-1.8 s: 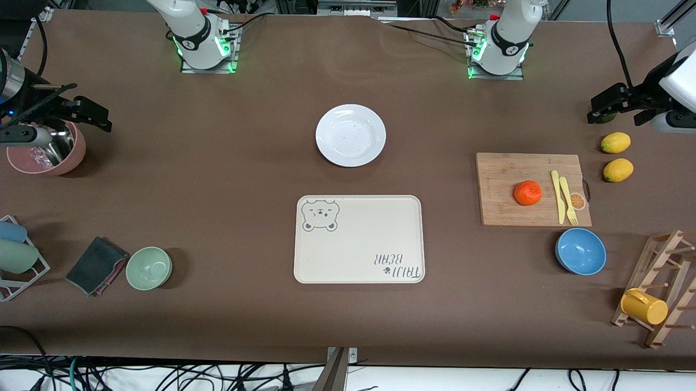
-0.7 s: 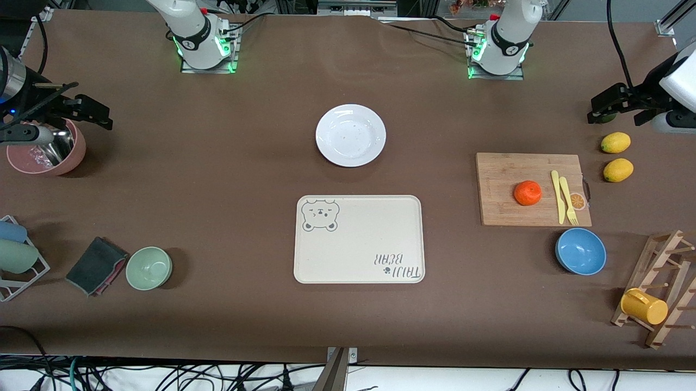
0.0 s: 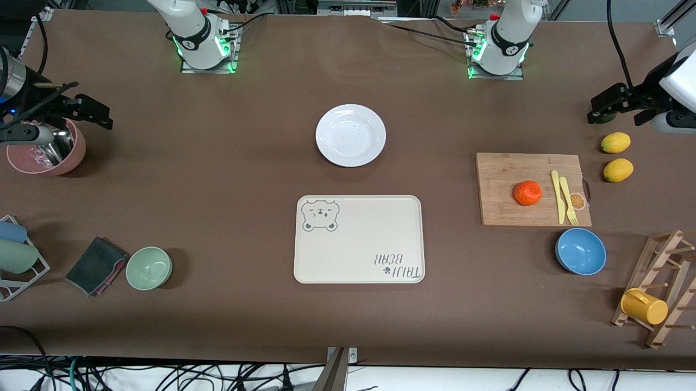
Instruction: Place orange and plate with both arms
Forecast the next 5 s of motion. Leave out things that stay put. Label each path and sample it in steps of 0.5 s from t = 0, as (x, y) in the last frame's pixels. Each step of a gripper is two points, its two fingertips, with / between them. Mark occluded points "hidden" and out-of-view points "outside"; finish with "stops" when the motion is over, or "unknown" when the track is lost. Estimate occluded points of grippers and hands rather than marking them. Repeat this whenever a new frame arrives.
robot's left gripper: (590, 119)/(633, 121) (590, 119)/(633, 121) (590, 119)/(633, 121) (590, 119)/(633, 121) (594, 144)/(632, 142) (568, 186)/(601, 182) (531, 193)/(560, 190) (521, 187)/(548, 185) (516, 188)/(543, 185) (516, 188)/(538, 186) (517, 189)/(535, 188)

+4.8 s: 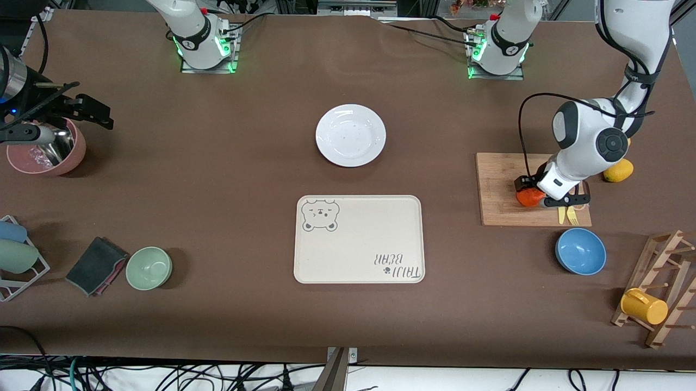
orange: (530, 194) (531, 195) (528, 197) (461, 178) (391, 132) (357, 120) (353, 127) stops
robot's left gripper: (517, 189)/(536, 187) (517, 190)/(536, 188) (516, 191)/(535, 189) (451, 179)/(469, 174) (377, 128)/(394, 122) (339, 106)/(357, 103) (341, 121)/(364, 116) (355, 145)/(382, 135) (424, 188)/(453, 173) (504, 210)/(534, 196) (539, 210)/(570, 199)
robot's right gripper: (67, 125)/(110, 125) (67, 125)/(110, 126) (65, 125)/(108, 126) (65, 125)/(107, 126) (65, 125)/(107, 126) (65, 125)/(108, 126) (65, 125)/(107, 125) (65, 123)/(108, 124) (66, 123)/(108, 124) (71, 124)/(113, 124) (125, 144)/(158, 144)

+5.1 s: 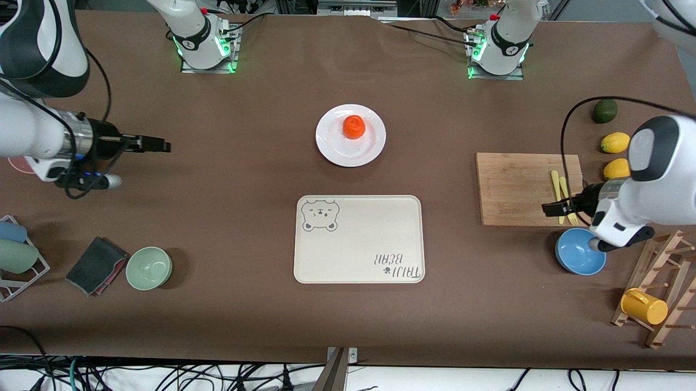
orange: (353, 127) (353, 127) (353, 127) (353, 127) (353, 127) (353, 127) (353, 127) (354, 127) (356, 128) (357, 140) (362, 172)
white plate: (350, 136) (350, 136) (350, 136) (350, 136) (350, 136) (350, 136) (350, 136) (351, 136) (351, 136) (349, 147) (353, 179)
robot's left gripper: (544, 206)/(576, 197) (578, 155)/(617, 151) (581, 145)/(622, 147) (577, 157)/(619, 161) (584, 157)/(628, 160) (585, 153)/(628, 155) (586, 147)/(629, 150) (581, 144)/(624, 146) stops
robot's right gripper: (137, 147)/(168, 148) (195, 150)/(219, 150) (262, 168)/(284, 167) (298, 161)/(314, 149) (306, 153)/(319, 138) (312, 153)/(322, 140) (317, 149)/(323, 141) (322, 145)/(327, 139) (325, 142)/(326, 142) (323, 154)/(323, 154) (315, 188)/(316, 188)

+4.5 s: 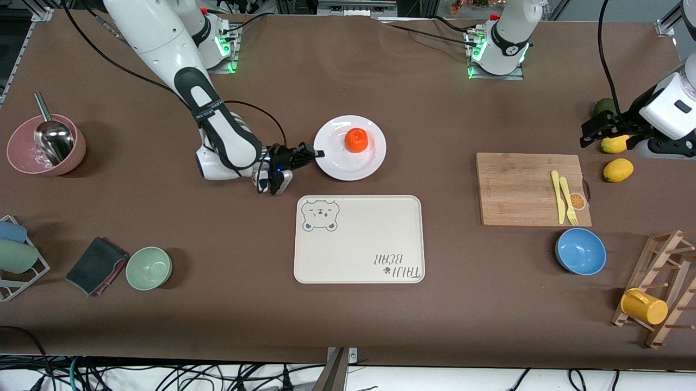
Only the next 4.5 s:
orange: (357, 140) (362, 172) (367, 205) (372, 236) stops
white plate: (349, 148) (353, 180) (357, 212) (361, 242) stops
robot's right gripper: (323, 155)/(323, 154) (315, 189)/(315, 189) (321, 229)/(321, 229) (331, 236)/(335, 235) (309, 241)/(331, 231) (261, 247)/(287, 231) (159, 225)/(193, 209) (104, 163)/(145, 160) (50, 156)/(91, 160) (56, 136)/(94, 139)

